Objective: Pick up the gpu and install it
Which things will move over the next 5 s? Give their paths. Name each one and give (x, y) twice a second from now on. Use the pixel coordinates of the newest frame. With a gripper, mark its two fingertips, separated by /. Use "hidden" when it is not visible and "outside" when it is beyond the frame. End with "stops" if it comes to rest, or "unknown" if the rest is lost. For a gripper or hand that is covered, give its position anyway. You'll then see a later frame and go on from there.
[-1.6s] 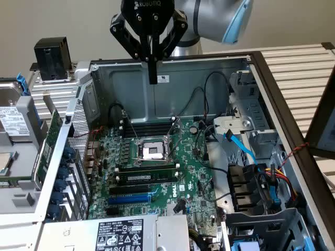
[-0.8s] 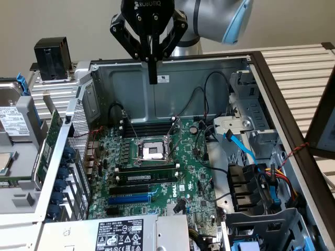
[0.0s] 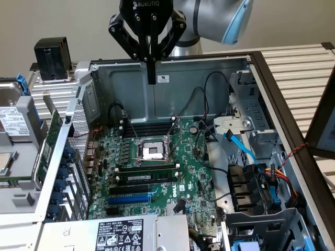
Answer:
black Robotiq two-finger gripper: (150, 84)/(154, 84) (139, 85)/(144, 85) (129, 85)/(133, 85) (119, 86)/(123, 86) (108, 87)/(112, 87) (95, 88)/(99, 88) (83, 89)/(87, 89) (70, 91)/(75, 90) (58, 92)/(62, 91) (46, 93)/(50, 92) (33, 94)/(38, 93)

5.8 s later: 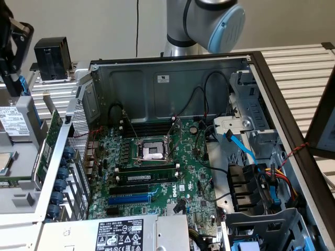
black Robotiq two-finger gripper: (14, 96)/(19, 95) (12, 95)/(17, 94) (10, 95)/(14, 94) (7, 94)/(12, 93) (6, 94)/(10, 93) (5, 94)/(10, 93) (4, 94)/(9, 93) (3, 94)/(8, 93) (1, 93)/(5, 92) stops

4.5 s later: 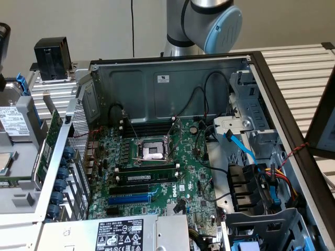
black Robotiq two-finger gripper: (0, 93)/(2, 91) (0, 95)/(3, 93) (0, 97)/(5, 95) (0, 99)/(6, 97) (0, 101)/(8, 99) (0, 107)/(8, 105) (0, 113)/(7, 111) (0, 118)/(5, 116) (1, 121)/(8, 120) (2, 123)/(17, 122) (3, 127)/(18, 126)

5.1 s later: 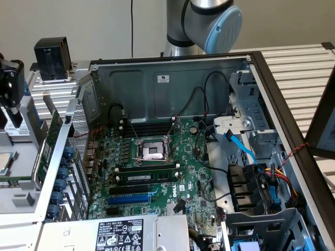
black Robotiq two-finger gripper: (3, 128)/(18, 127) (4, 132)/(21, 130) (7, 136)/(23, 133) (9, 139)/(26, 136) (11, 142)/(29, 140) (13, 145)/(32, 142) (17, 147)/(35, 144) (18, 148)/(37, 147) (20, 150)/(38, 149) (22, 149)/(39, 148) (24, 148)/(40, 148)

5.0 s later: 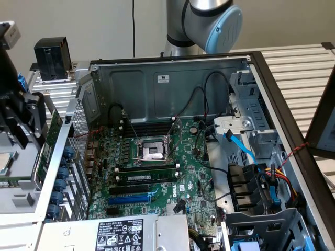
black Robotiq two-finger gripper: (24, 148)/(40, 148) (25, 150)/(41, 150) (27, 153)/(43, 152) (30, 156)/(47, 154) (33, 158)/(49, 156) (35, 159)/(51, 156) stops

